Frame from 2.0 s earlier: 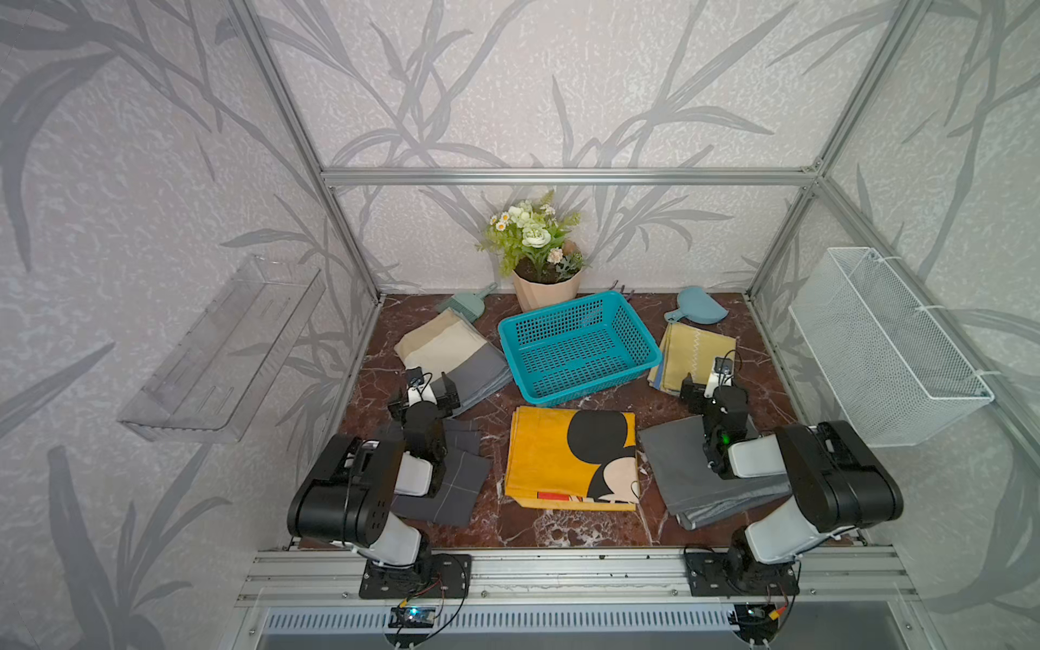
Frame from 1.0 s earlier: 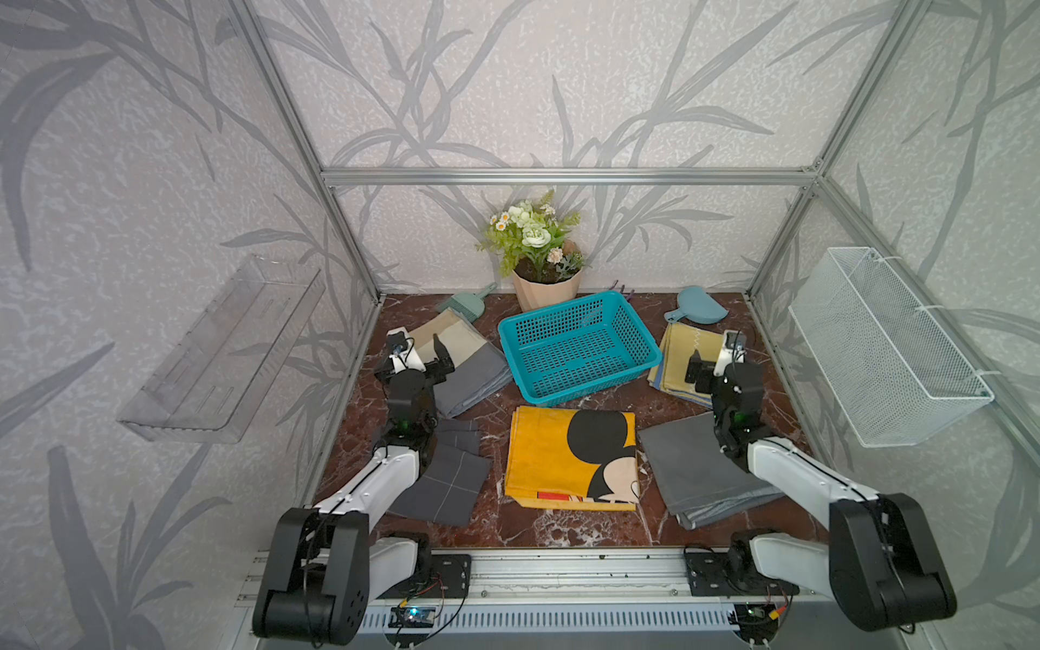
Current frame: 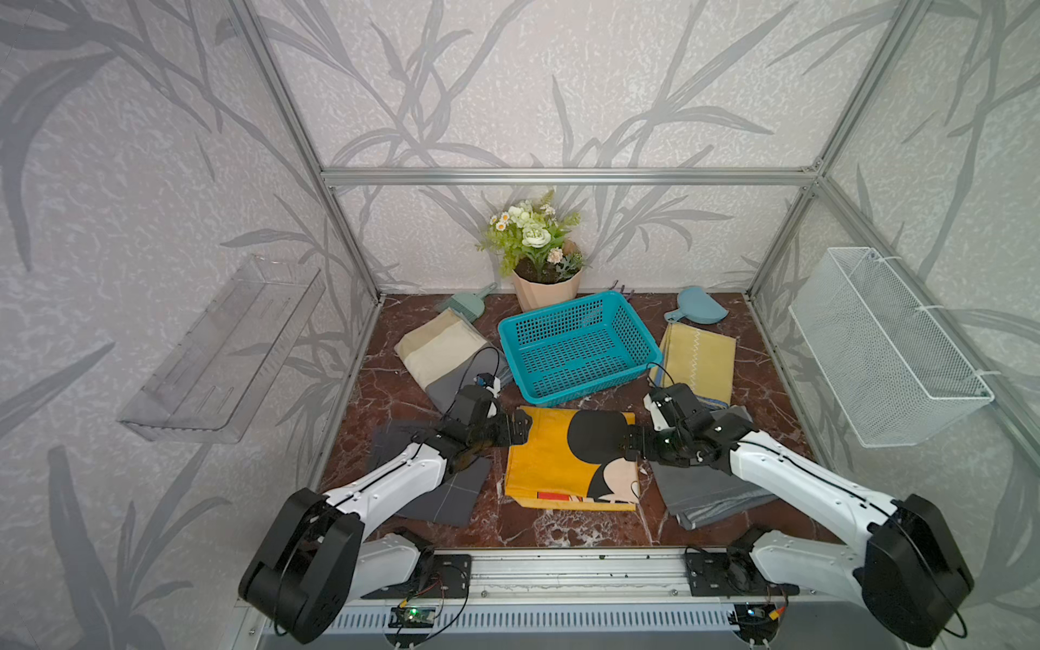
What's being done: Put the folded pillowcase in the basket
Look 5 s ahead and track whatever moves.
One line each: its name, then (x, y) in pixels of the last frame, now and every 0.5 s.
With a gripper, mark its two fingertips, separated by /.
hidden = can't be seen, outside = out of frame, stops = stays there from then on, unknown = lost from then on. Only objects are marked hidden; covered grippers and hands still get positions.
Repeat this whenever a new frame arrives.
orange cartoon pillowcase: (572, 458) (572, 458) (572, 458) (571, 463) (579, 446) (591, 399) (592, 349) (583, 342) (581, 348) (575, 353) (571, 355)
robot's left gripper: (495, 424)/(531, 422) (505, 442)/(540, 440) (517, 444)/(545, 444) (529, 452)/(531, 452) (538, 441)/(539, 441) (553, 394)/(555, 394) (547, 342)/(548, 343) (545, 345)/(547, 345) (547, 345)/(549, 345) (534, 360)/(555, 358) (514, 342)/(546, 338)
robot's right gripper: (617, 447)/(652, 453) (608, 461)/(643, 469) (600, 462)/(624, 468) (612, 472)/(613, 472) (619, 452)/(621, 452) (628, 401)/(630, 401) (628, 330)/(629, 331) (613, 334)/(615, 334) (610, 338)/(612, 338) (590, 339)/(617, 341) (602, 328)/(637, 329)

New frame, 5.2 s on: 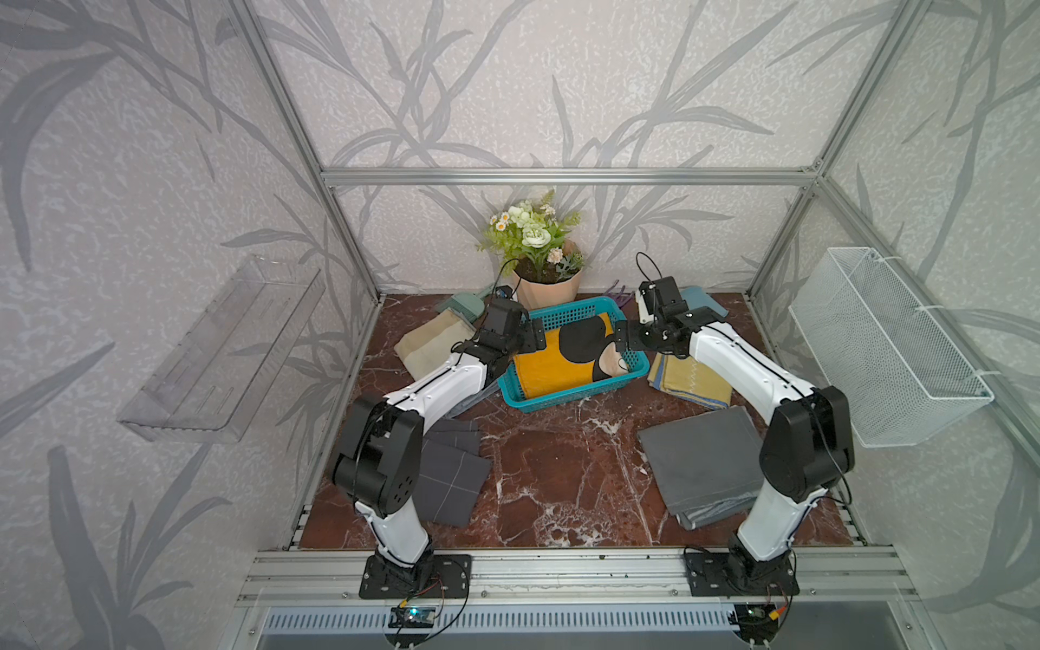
plain grey pillowcase: (715, 466) (715, 466) (715, 466) (691, 468) (653, 469) (621, 468) stops
robot's left gripper: (508, 332)/(542, 328) (537, 361)/(572, 362) (546, 390)/(582, 392) (543, 392)/(580, 395) (531, 394)/(570, 396) (519, 399)/(559, 399) (543, 432)/(582, 434) (553, 467)/(588, 465) (562, 474)/(596, 472) (578, 472)/(599, 471) (579, 477)/(581, 477)
robot's right gripper: (613, 336)/(650, 337) (636, 416)/(677, 417) (639, 455)/(671, 456) (654, 460)/(655, 460) (600, 463)/(601, 463) (547, 453)/(582, 461) (623, 415)/(660, 425) (638, 434)/(675, 441) (639, 441)/(676, 451) (634, 445)/(657, 453) (641, 457)/(647, 459)

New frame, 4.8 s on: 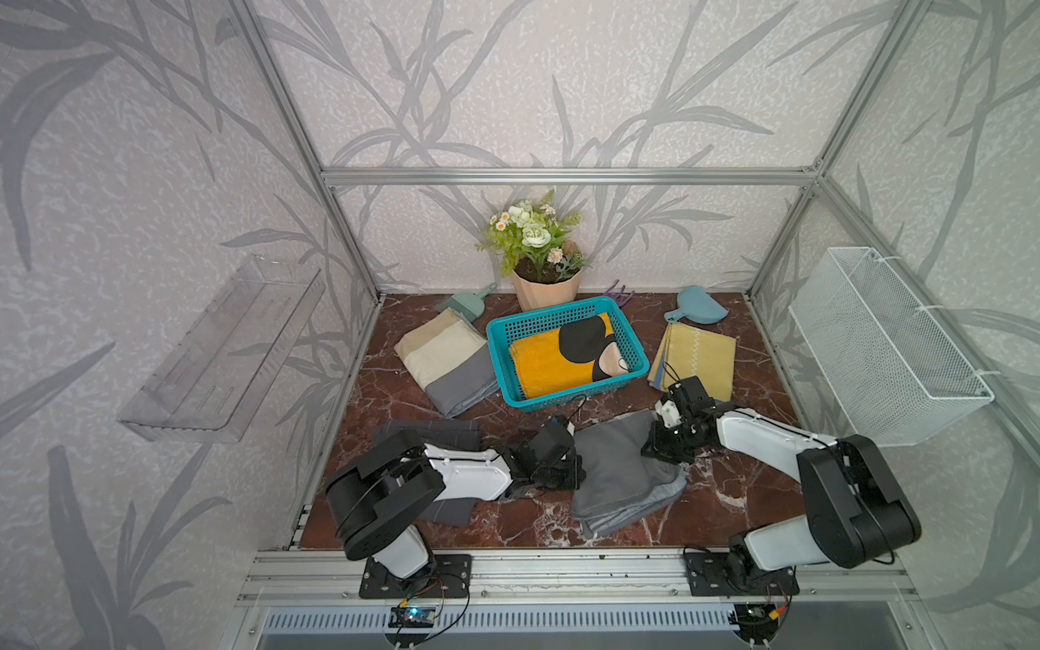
plain grey pillowcase: (627, 473) (616, 478) (615, 434) (607, 389) (580, 343) (571, 342) (569, 352) (565, 358) (563, 359) (564, 361) (570, 362)
robot's left gripper: (582, 478)/(583, 478) (572, 471)/(574, 471) (578, 437)/(580, 437) (566, 388)/(567, 389) (538, 346)/(540, 346) (534, 338)/(536, 338) (535, 351)/(536, 350) (521, 355)/(540, 353) (513, 338)/(527, 335) (534, 350)/(535, 350) (537, 362)/(537, 361)
robot's right gripper: (641, 454)/(647, 456) (640, 461)/(646, 462) (638, 426)/(645, 427) (629, 373)/(632, 373) (606, 325)/(609, 326) (593, 325)/(596, 325) (593, 340)/(596, 340) (586, 351)/(614, 351) (601, 322)/(610, 322) (591, 343)/(591, 343) (605, 362)/(605, 362)

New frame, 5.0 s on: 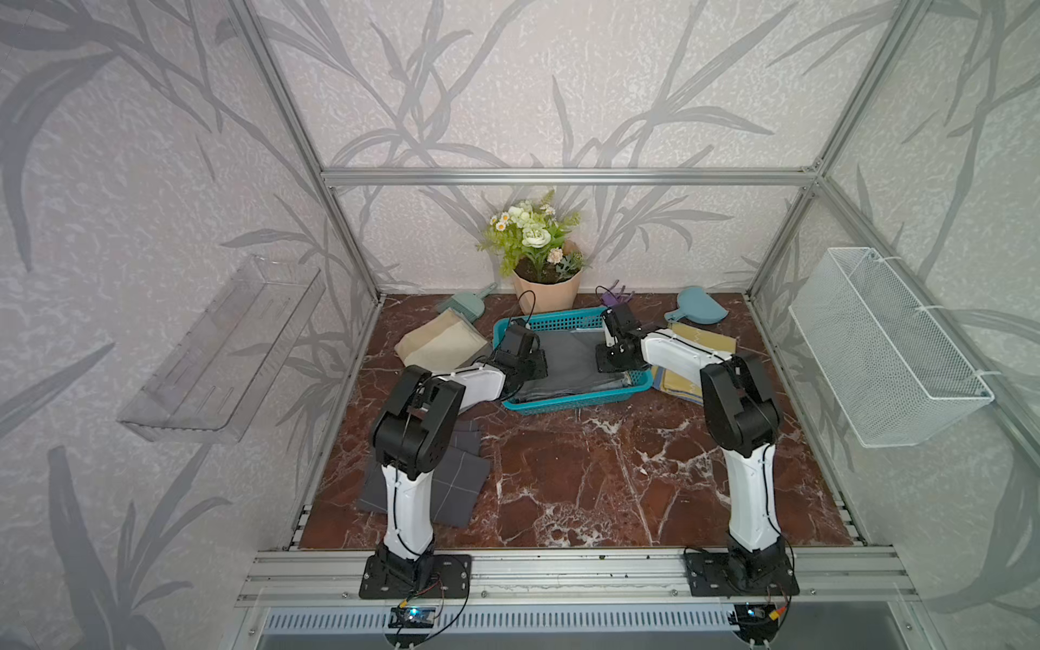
pale yellow pillowcase: (694, 364) (694, 364) (694, 364) (694, 364) (694, 364) (692, 380) (680, 430) (658, 460) (624, 460) stops
robot's left gripper: (537, 362)/(537, 361) (539, 357)/(547, 356) (523, 331)/(553, 327) (515, 360)/(546, 356) (512, 373)/(544, 369) (508, 370)/(540, 366) (504, 373)/(537, 369) (499, 372)/(533, 368) (487, 378)/(523, 372) (504, 413)/(541, 407) (540, 463)/(575, 454)
robot's right gripper: (605, 362)/(605, 362) (602, 361)/(624, 362) (639, 344)/(678, 349) (668, 381)/(701, 389) (674, 390)/(678, 391) (676, 407)/(676, 407) (666, 467)/(666, 467) (625, 488)/(625, 488) (546, 468)/(563, 467) (579, 425)/(617, 423) (648, 424)/(684, 437)

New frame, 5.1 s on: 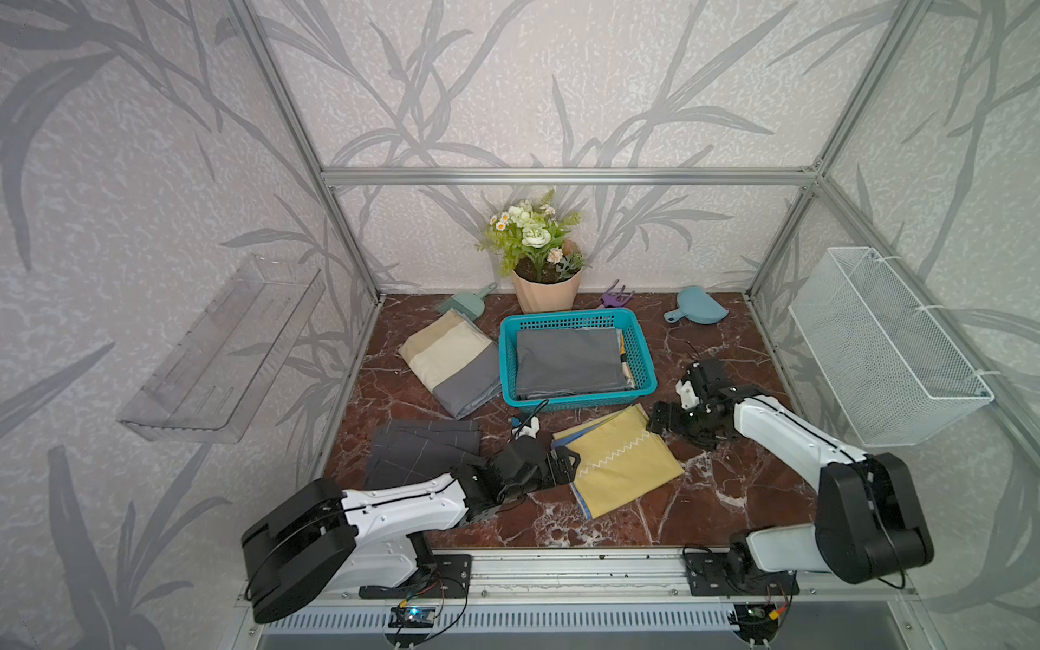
pale yellow pillowcase: (618, 460) (618, 460) (619, 462) (616, 466) (616, 447) (611, 402) (585, 356) (579, 356) (577, 361) stops
robot's left gripper: (543, 467)/(578, 458) (564, 475)/(596, 465) (575, 473)/(600, 466) (579, 475)/(580, 475) (586, 452)/(588, 452) (588, 406)/(590, 407) (550, 355)/(552, 355) (542, 354)/(544, 354) (539, 361)/(541, 361) (514, 341)/(545, 337) (546, 334)/(547, 333)
robot's right gripper: (646, 428)/(682, 440) (639, 439)/(673, 451) (633, 447)/(659, 456) (648, 467)/(650, 468) (645, 446)/(647, 446) (641, 402)/(643, 402) (617, 363)/(619, 363) (611, 359)/(613, 360) (605, 366)/(611, 367) (603, 348)/(632, 350) (600, 344)/(600, 344)

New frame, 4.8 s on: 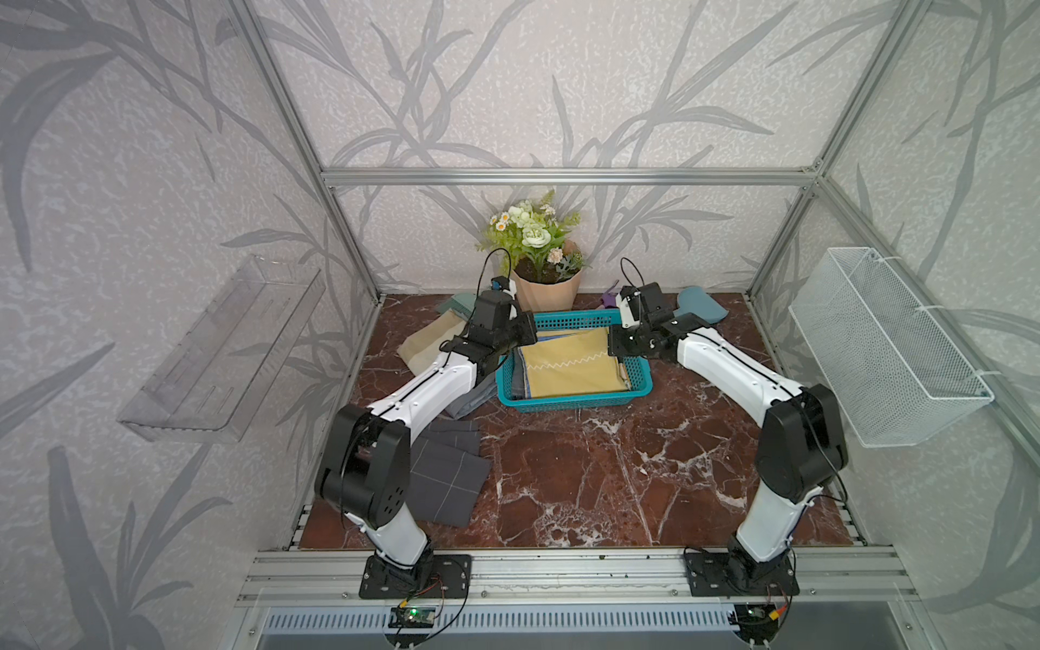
robot's left gripper: (533, 321)/(534, 321) (547, 351)/(548, 351) (539, 365)/(539, 365) (529, 348)/(546, 344) (518, 337)/(541, 333) (513, 350)/(537, 346) (509, 354)/(535, 350) (466, 364)/(500, 355) (399, 381)/(438, 360) (384, 380)/(422, 355) (389, 387)/(427, 362)
robot's right gripper: (610, 341)/(610, 341) (599, 361)/(599, 361) (602, 366)/(602, 366) (593, 358)/(619, 359) (621, 331)/(648, 334) (630, 339)/(644, 340) (635, 341)/(641, 341) (633, 340)/(668, 344) (536, 424)/(570, 417) (477, 466)/(507, 457) (480, 467)/(486, 465)

